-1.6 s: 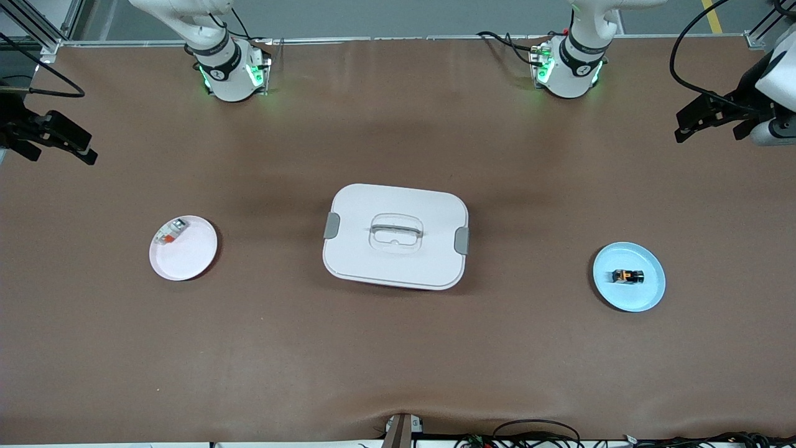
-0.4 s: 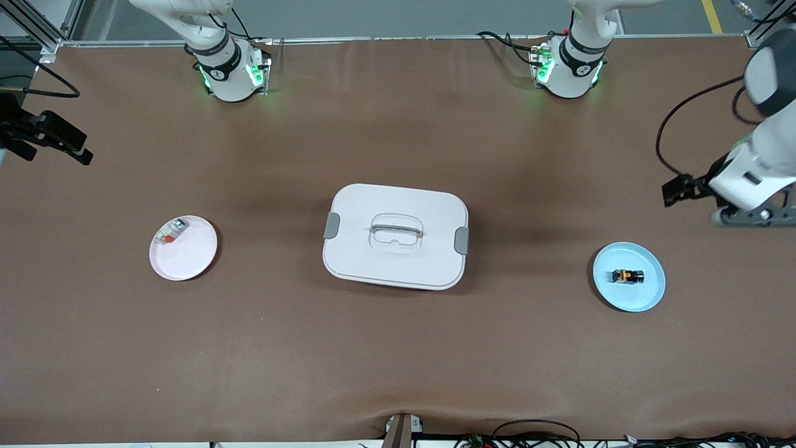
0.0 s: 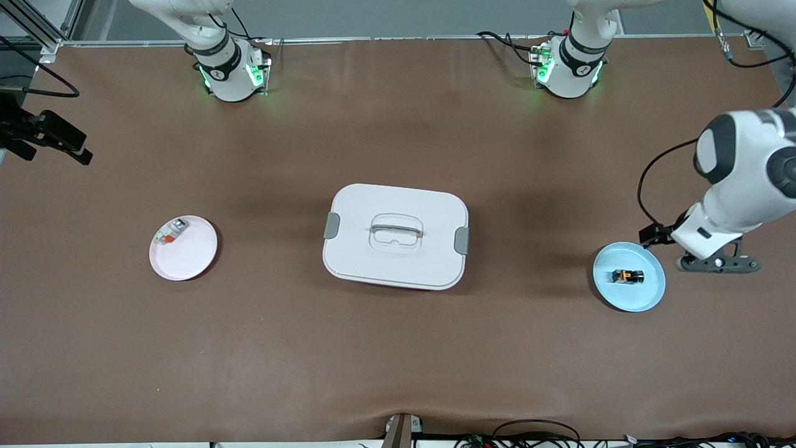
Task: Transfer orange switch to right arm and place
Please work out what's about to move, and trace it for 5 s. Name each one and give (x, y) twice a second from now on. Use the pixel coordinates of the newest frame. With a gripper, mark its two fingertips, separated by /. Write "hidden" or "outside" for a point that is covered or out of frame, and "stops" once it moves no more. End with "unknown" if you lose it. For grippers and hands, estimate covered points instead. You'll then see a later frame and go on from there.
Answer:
orange and black switch: (628, 276) (628, 276) (628, 276) (628, 276) (628, 276) (635, 274) (643, 271) (646, 266) (621, 259) (557, 244) (488, 218)
robot's left gripper: (648, 245)/(691, 246) (628, 268)/(667, 271) (618, 274)/(655, 277) (615, 275)/(651, 279) (613, 275)/(647, 279) (616, 277)/(642, 280) (630, 283)/(660, 286) (642, 274)/(675, 276) (616, 266)/(647, 264) (552, 251)/(579, 241) (481, 219)/(504, 202)
robot's right gripper: (37, 156)/(89, 161) (38, 156)/(90, 160) (36, 156)/(88, 160) (38, 156)/(90, 160) (40, 156)/(92, 159) (40, 156)/(92, 160) (41, 157)/(93, 160) (41, 157)/(93, 160) (41, 157)/(93, 160) (51, 158)/(103, 161) (85, 173)/(137, 172)

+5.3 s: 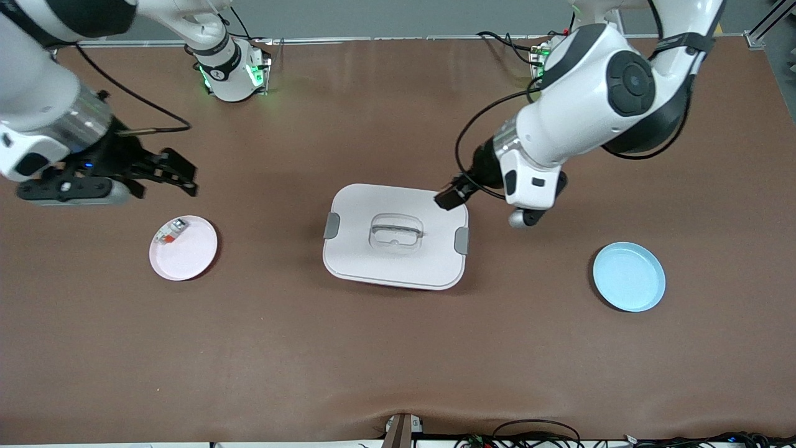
orange and black switch: (445, 199) (404, 194) (391, 198) (384, 203) (385, 205) (384, 206) (381, 206) (379, 203) (378, 201) (370, 200) (330, 199)
robot's left gripper: (441, 202)/(461, 182) (397, 203)/(409, 176) (381, 212)/(387, 181) (380, 214)/(385, 183) (380, 218)/(384, 186) (377, 217)/(381, 185) (376, 216)/(380, 184) (374, 215)/(378, 183) (373, 214)/(377, 182) (374, 217)/(380, 175) (416, 243)/(422, 203)
robot's right gripper: (143, 193)/(192, 191) (253, 188)/(295, 190) (318, 199)/(356, 202) (347, 193)/(383, 193) (353, 198)/(388, 192) (366, 207)/(402, 202) (368, 208)/(403, 203) (363, 209)/(395, 205) (377, 208)/(393, 206) (374, 208)/(390, 207) (332, 205)/(347, 202)

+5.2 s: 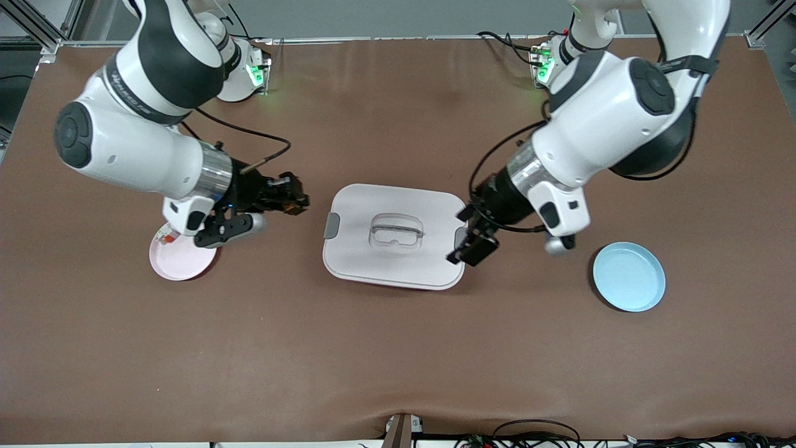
orange and black switch: (297, 199) (219, 199) (166, 218) (135, 235) (152, 237) (167, 238) (178, 240) (186, 242) (190, 243) stops
robot's left gripper: (451, 259)/(459, 220) (540, 278)/(561, 246) (625, 265)/(656, 238) (693, 222)/(739, 205) (697, 169)/(752, 161) (696, 154)/(750, 147) (695, 152)/(751, 149) stops
robot's right gripper: (292, 207)/(308, 202) (212, 214)/(229, 203) (140, 232)/(153, 215) (138, 249)/(149, 233) (157, 247)/(165, 232) (165, 248)/(172, 234) (171, 253)/(177, 239) (183, 253)/(188, 240) (190, 252)/(195, 239) stops

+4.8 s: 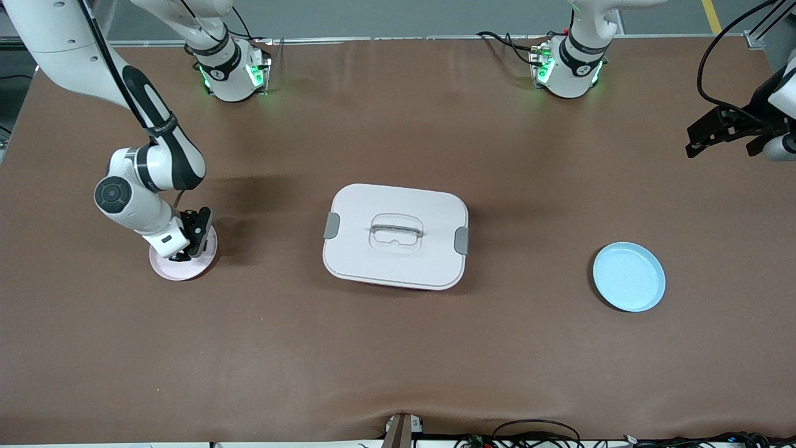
robot's right gripper: (196, 252)/(201, 239) (192, 259)/(199, 238) (169, 261)/(189, 232) (152, 252)/(188, 240) (132, 259)/(171, 257) (114, 253)/(157, 251) (68, 244)/(119, 244) (58, 245)/(111, 246) (47, 237)/(101, 240) (37, 224)/(92, 229) (22, 189)/(75, 195)

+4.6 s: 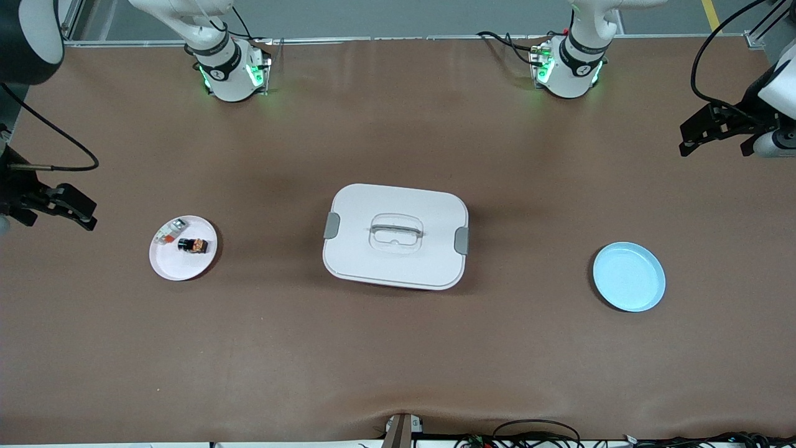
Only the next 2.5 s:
robot's left gripper: (684, 152)/(741, 152) (684, 152)/(740, 151) (680, 149)/(737, 149) (671, 143)/(727, 144) (673, 143)/(729, 143) unknown
robot's right gripper: (36, 222)/(91, 227) (22, 185)/(75, 191) (28, 167)/(79, 172) (32, 168)/(82, 173) (34, 165)/(84, 171) unknown

